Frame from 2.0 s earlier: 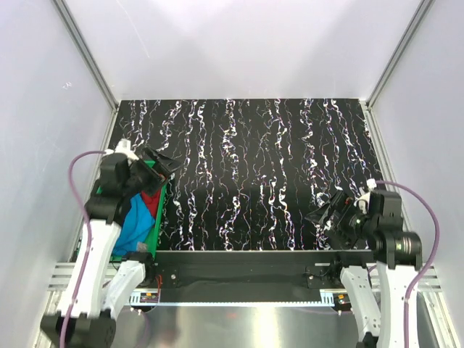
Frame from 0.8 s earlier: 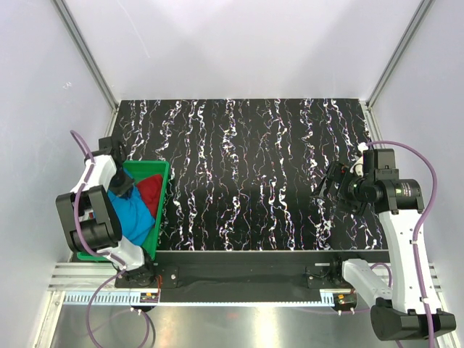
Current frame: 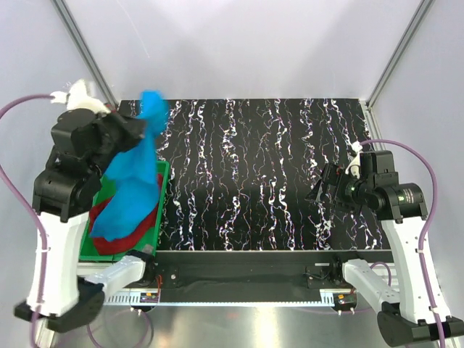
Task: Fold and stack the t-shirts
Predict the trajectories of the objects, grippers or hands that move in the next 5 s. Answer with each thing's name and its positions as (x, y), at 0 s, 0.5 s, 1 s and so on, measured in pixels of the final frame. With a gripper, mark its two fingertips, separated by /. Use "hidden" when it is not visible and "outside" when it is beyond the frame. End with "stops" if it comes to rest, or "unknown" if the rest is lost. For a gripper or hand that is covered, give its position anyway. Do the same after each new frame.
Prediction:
blue t-shirt: (132, 174) (215, 205) (215, 205) (215, 205) (215, 204) (212, 170) (209, 132) (230, 150) (253, 171) (270, 187) (271, 185)
robot's left gripper: (145, 120)/(145, 120) (211, 166)/(238, 166) (211, 197)/(231, 202) (211, 204)/(225, 205) (219, 200)/(219, 200) (197, 82)/(197, 82) (123, 114)/(123, 114) (242, 141)/(242, 141) (288, 205)/(300, 216) (206, 193)/(220, 193) (200, 193)/(212, 193)
robot's right gripper: (308, 197)/(331, 205) (303, 202)/(324, 211) (284, 191)/(300, 201) (280, 177)/(289, 182) (285, 180)/(285, 180) (310, 90)/(310, 90) (257, 29)/(257, 29) (272, 27)/(272, 27) (358, 130)/(368, 143) (283, 181)/(294, 187) (289, 193)/(300, 201)

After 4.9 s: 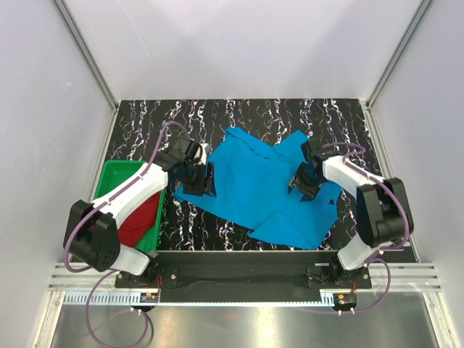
blue t-shirt: (270, 187) (278, 172) (281, 165) (281, 165) (286, 162) (291, 160) stops
robot's left gripper: (203, 194)/(215, 195) (196, 189)/(204, 189) (199, 205)/(207, 204) (218, 204)/(218, 204) (254, 181)/(265, 185) (243, 196)/(251, 196) (276, 192)/(282, 194) (278, 192)/(281, 194) (280, 191)/(283, 193) (280, 187)/(288, 192) (281, 191)/(286, 195)
robot's right gripper: (290, 193)/(301, 200) (305, 166)/(315, 172) (298, 162)/(313, 169) (299, 174)/(315, 181) (302, 176)/(318, 184) (308, 181)/(323, 190) (312, 184)/(327, 194) (313, 187)/(328, 196) stops

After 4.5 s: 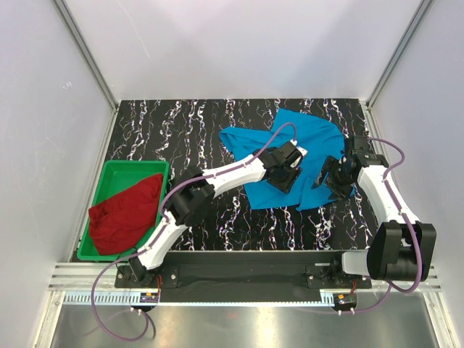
robot's left gripper: (280, 187)/(288, 192) (281, 191)/(287, 194) (285, 192)/(285, 192) (277, 179)/(277, 179) (262, 190)/(262, 190) (246, 185)/(246, 185) (241, 182)/(241, 182) (242, 182)/(242, 182) (241, 181)/(241, 181) (241, 181)/(241, 181) (230, 176)/(230, 176)
robot's right gripper: (313, 188)/(329, 197) (313, 189)/(329, 198) (312, 190)/(327, 199) (315, 181)/(323, 189) (311, 170)/(314, 175) (311, 178)/(314, 183) (312, 171)/(314, 177) (311, 176)/(314, 182) (312, 179)/(312, 181) (315, 180)/(315, 180) (330, 163)/(330, 163)

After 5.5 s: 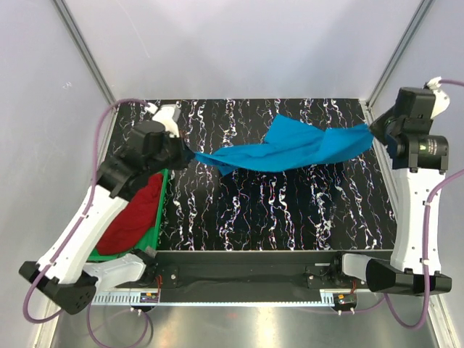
blue t-shirt: (290, 148) (268, 141) (315, 174) (291, 197) (268, 194) (266, 153) (277, 87) (292, 134) (273, 171) (263, 185) (262, 175)
robot's left gripper: (194, 154)/(194, 154) (153, 106)/(153, 106) (87, 143)/(87, 143) (180, 121)/(180, 121) (194, 135)/(194, 135) (180, 123)/(180, 123) (153, 65)/(153, 65) (79, 101)/(79, 101) (149, 82)/(149, 82) (186, 134)/(186, 134) (181, 126)/(181, 126)
robot's right gripper: (378, 126)/(378, 126) (430, 69)/(430, 69) outside (410, 64)/(410, 64) (345, 104)/(345, 104) (339, 82)/(339, 82) (401, 21)/(401, 21) outside (383, 37)/(383, 37) (328, 109)/(328, 109) (329, 91)/(329, 91)

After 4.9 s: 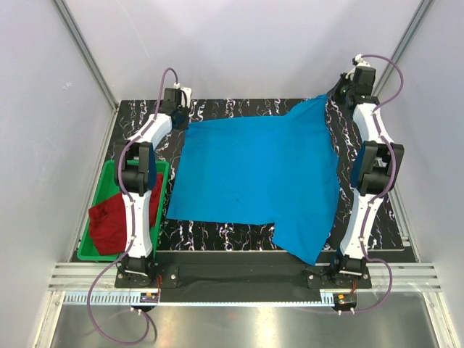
blue t-shirt: (262, 175) (261, 177) (261, 182) (260, 187) stops
robot's left gripper: (183, 126)/(183, 126) (180, 130)/(180, 130) (175, 131)/(175, 131) (176, 146)/(176, 146) (177, 154)/(177, 154) (171, 154)/(180, 154) (190, 156)/(195, 155) (192, 161)/(197, 160) stops
robot's right gripper: (329, 94)/(329, 94) (327, 108)/(327, 108) (333, 117)/(333, 117) (336, 134)/(336, 134) (333, 154)/(333, 154) (329, 162)/(339, 171) (325, 146)/(331, 151) (325, 139)/(332, 144) (323, 142)/(331, 146) (333, 146)/(333, 146) (334, 141)/(334, 141)

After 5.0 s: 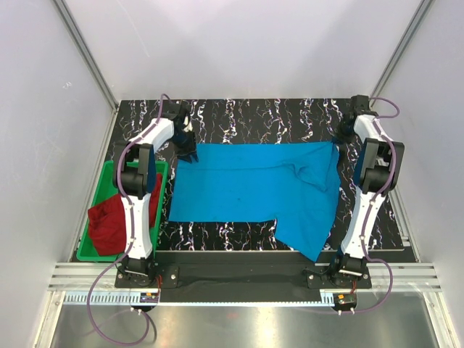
robot's left gripper: (191, 162)/(197, 160) (188, 155)/(197, 153) (198, 165)/(206, 164) (200, 165)/(208, 164) (201, 165)/(208, 164) (201, 166)/(209, 164) (210, 167)/(217, 167) (271, 167)/(277, 168) (285, 178)/(290, 176) (286, 179)/(291, 175) (290, 176)/(293, 173)
robot's right gripper: (334, 142)/(334, 142) (330, 128)/(340, 135) (301, 154)/(308, 158) (298, 159)/(305, 164) (300, 161)/(300, 161) (290, 171)/(294, 174) (323, 165)/(330, 172) (325, 176)/(335, 184) (326, 178)/(337, 189) (325, 182)/(337, 193) (324, 183)/(336, 194)

